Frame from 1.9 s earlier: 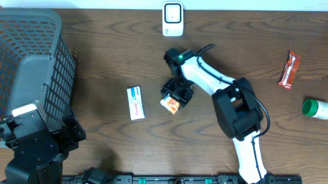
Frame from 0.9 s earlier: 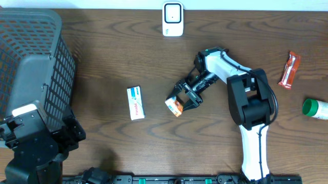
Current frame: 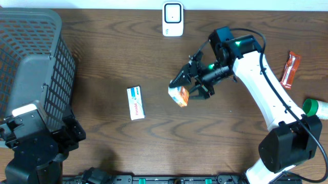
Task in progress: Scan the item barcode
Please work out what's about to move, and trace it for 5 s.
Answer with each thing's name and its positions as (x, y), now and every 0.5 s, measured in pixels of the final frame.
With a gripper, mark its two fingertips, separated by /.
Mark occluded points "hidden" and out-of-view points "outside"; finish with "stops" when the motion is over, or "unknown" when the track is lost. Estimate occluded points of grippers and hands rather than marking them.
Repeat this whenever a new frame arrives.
small orange and white packet: (179, 96) (184, 52) (185, 55) (184, 55) (184, 55) (184, 55) (183, 55) (183, 55) (179, 51) (174, 46) (170, 40)
robot's right gripper: (171, 86)/(182, 97) (181, 44)/(197, 48) (180, 34)/(203, 38) (193, 52)/(211, 66) (181, 43)/(198, 58) (178, 51)/(195, 63) (178, 47)/(194, 59) (178, 49)/(193, 62) (179, 51)/(192, 61) (171, 52)/(183, 61) (167, 29)/(174, 42)

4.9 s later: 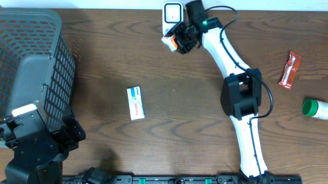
small orange and white packet: (171, 42) (167, 32) (167, 24) (181, 25) (210, 34) (251, 38) hidden (324, 95) hidden hidden hidden
robot's right gripper: (166, 34)/(174, 46) (164, 12)/(166, 26) (163, 13)/(163, 27) (175, 10)/(177, 22) (210, 33)/(221, 44) (254, 34)/(265, 42) (299, 57)/(310, 63) (317, 81)/outside (324, 25)/outside outside outside

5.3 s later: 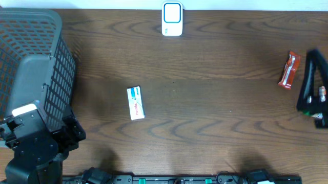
white and blue Panadol box: (136, 103) (136, 103) (136, 103) (136, 103) (136, 103) hidden hidden hidden hidden (165, 99) (165, 99)
robot's right gripper: (310, 44)/outside (193, 43)/(217, 49) (137, 88)/(161, 86) (127, 98)/(152, 94) (123, 109)/(147, 106) (131, 114)/(151, 111) (144, 114)/(157, 111) (163, 113)/(175, 110) (167, 120)/(187, 108) (150, 99)/(161, 97) (170, 74)/(170, 74)

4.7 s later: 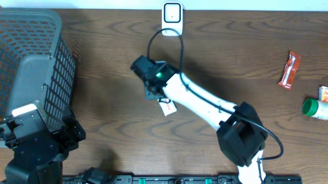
white and blue Panadol box: (165, 99) (165, 99) (165, 101) (167, 108) (175, 117) (175, 117) (175, 117) (179, 118) (182, 119) (184, 120) (184, 120)
robot's right gripper: (158, 91)/(162, 91) (169, 78)/(169, 78) (162, 81)/(162, 81) (153, 97)/(153, 97) (156, 127)/(156, 127) (157, 127)/(157, 127) (150, 114)/(150, 114) (163, 125)/(163, 125) (181, 138)/(182, 137) (148, 132)/(168, 119) (159, 126)/(179, 112)

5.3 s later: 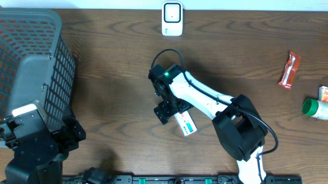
white and blue Panadol box: (184, 120) (184, 121) (183, 122) (177, 126) (171, 122) (161, 104) (161, 90) (163, 79) (170, 57) (175, 35) (180, 12)
robot's right gripper: (165, 123)/(185, 111) (173, 120)/(193, 109) (174, 122)/(186, 116) (170, 126)/(179, 122) (168, 126)/(174, 124) (156, 99)/(161, 99) (159, 85)/(161, 86) (160, 76)/(163, 76) (169, 52)/(177, 49) (178, 12)/(187, 6) (178, 7)/(183, 1)

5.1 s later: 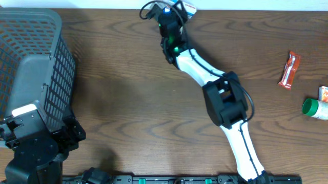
white and blue Panadol box: (181, 7) (176, 10) (171, 13) (173, 23) (221, 34) (267, 55) (306, 77) stops
robot's left gripper: (34, 120)/(69, 107) (34, 120)/(69, 107) (34, 120)/(69, 108) (34, 120)/(69, 107) (34, 120)/(69, 108) (34, 120)/(69, 108) (34, 120)/(69, 108) (33, 120)/(69, 108) (34, 120)/(69, 107) (34, 120)/(69, 107) (22, 79)/(55, 64)
robot's right gripper: (174, 9)/(179, 3) (165, 7)/(168, 0) (166, 16)/(167, 9) (166, 25)/(168, 19) (217, 33)/(222, 28) (277, 50)/(285, 48) (299, 65)/(323, 72) outside outside (319, 37)/outside (289, 94)/outside

